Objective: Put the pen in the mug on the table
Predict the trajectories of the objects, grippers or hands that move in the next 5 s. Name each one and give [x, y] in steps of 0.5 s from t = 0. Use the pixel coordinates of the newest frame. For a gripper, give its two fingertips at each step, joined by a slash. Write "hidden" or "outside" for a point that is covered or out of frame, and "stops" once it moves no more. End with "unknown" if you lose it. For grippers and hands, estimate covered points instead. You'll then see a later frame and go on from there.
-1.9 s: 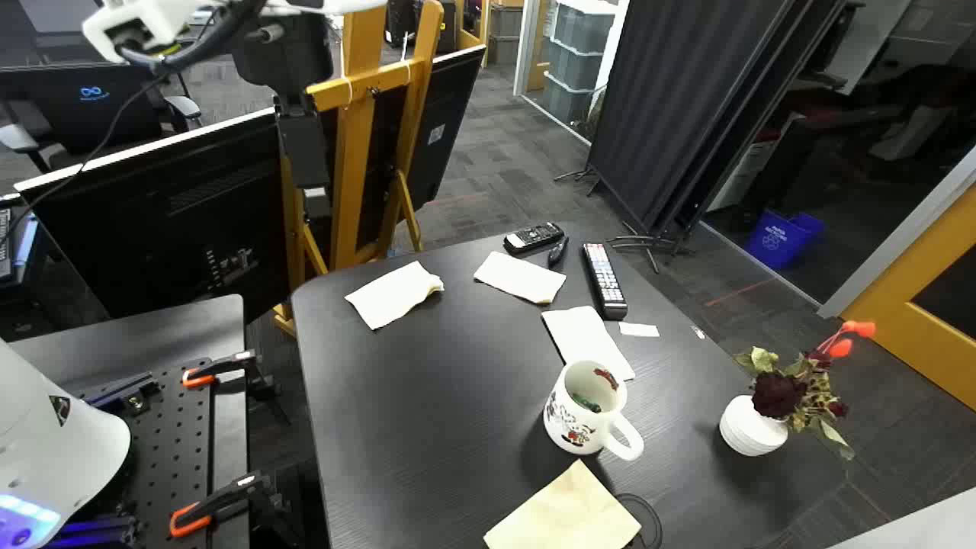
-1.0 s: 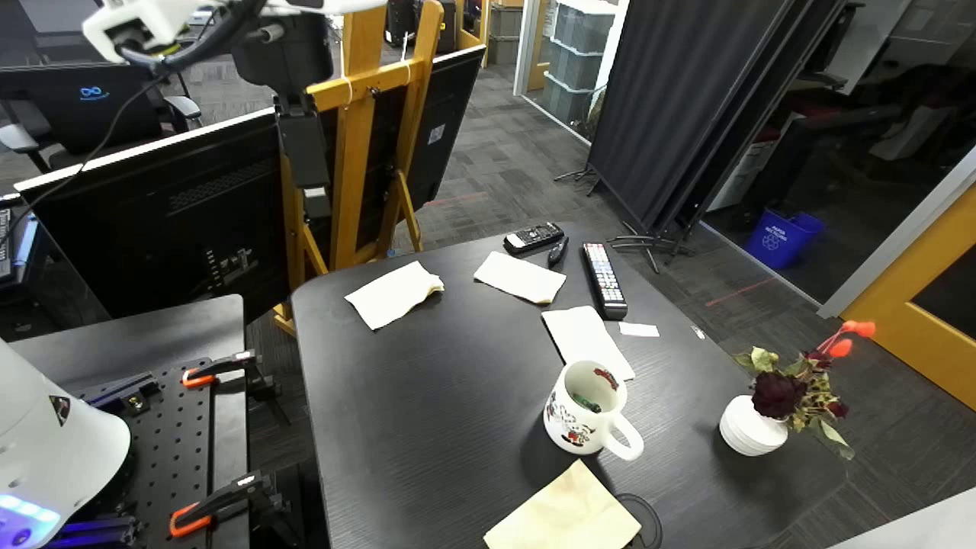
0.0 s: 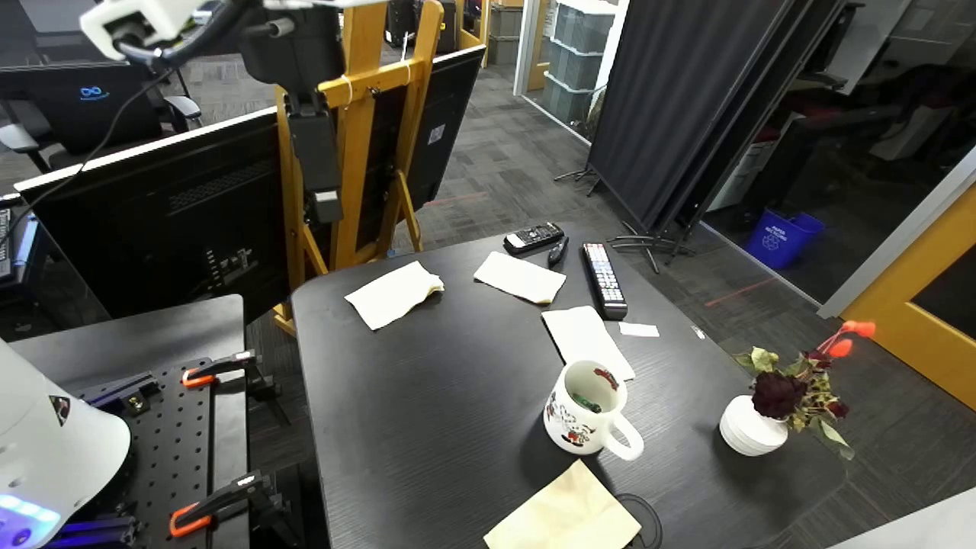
gripper: [335, 216]/[324, 173] [397, 231]/[382, 184] [475, 262]/[467, 213] [522, 303]/[518, 250] [569, 353]/[549, 291] [592, 385]/[552, 321] [590, 384]/[548, 322] [603, 379]/[549, 328] [610, 363]/[543, 326] [611, 364]/[541, 330] [602, 371]/[535, 337]

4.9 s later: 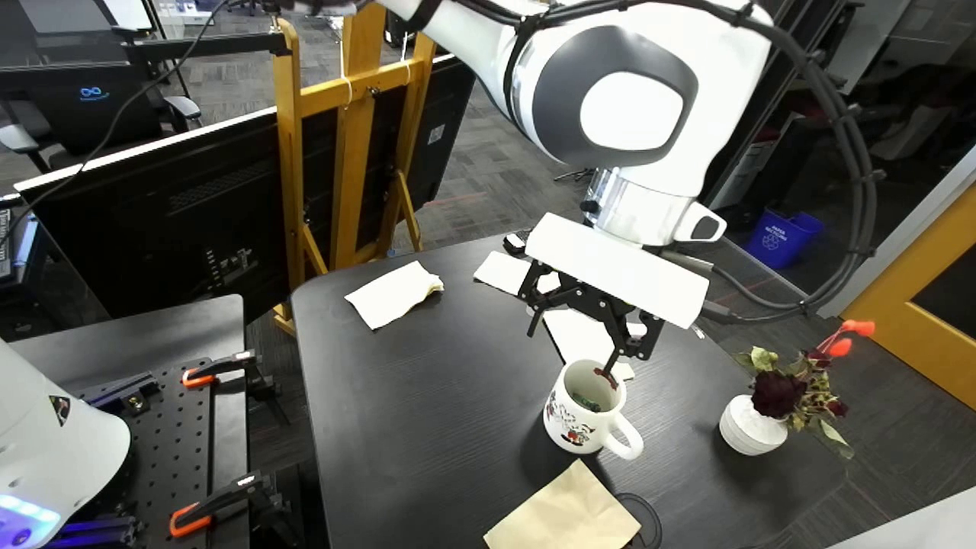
gripper: [604, 369]/[537, 335] [605, 380]/[539, 350] [626, 378]/[558, 356] [624, 380]/[557, 357] [635, 379]/[568, 359] [621, 385]/[563, 370] [605, 393]/[557, 381] [605, 390]/[564, 381] [603, 390]/[568, 382] [603, 392]/[570, 385] [603, 398]/[574, 393]

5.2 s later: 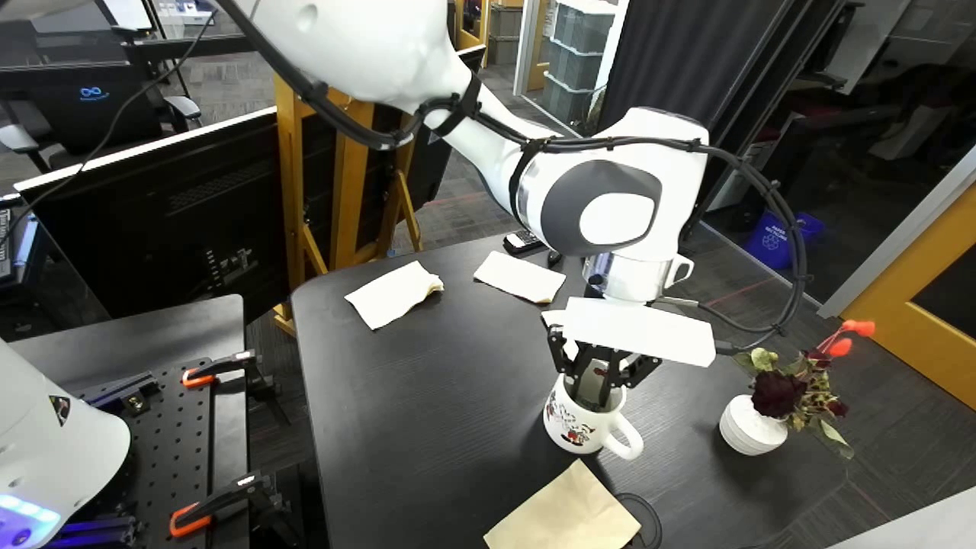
green pen: [586, 406] [589, 406] [599, 396] [612, 381] [603, 351] [575, 310] [517, 302] [480, 313] hidden hidden [439, 361]
gripper: [602, 401]/[575, 395] [599, 405]/[585, 402] [602, 402]/[591, 400] [616, 385]/[604, 383] [635, 348]/[620, 346] [604, 304]/[589, 302] [521, 299]/[508, 297] [481, 321]/[470, 319] [462, 327]/[451, 325] [468, 336]/[427, 327] [470, 340]/[413, 328]

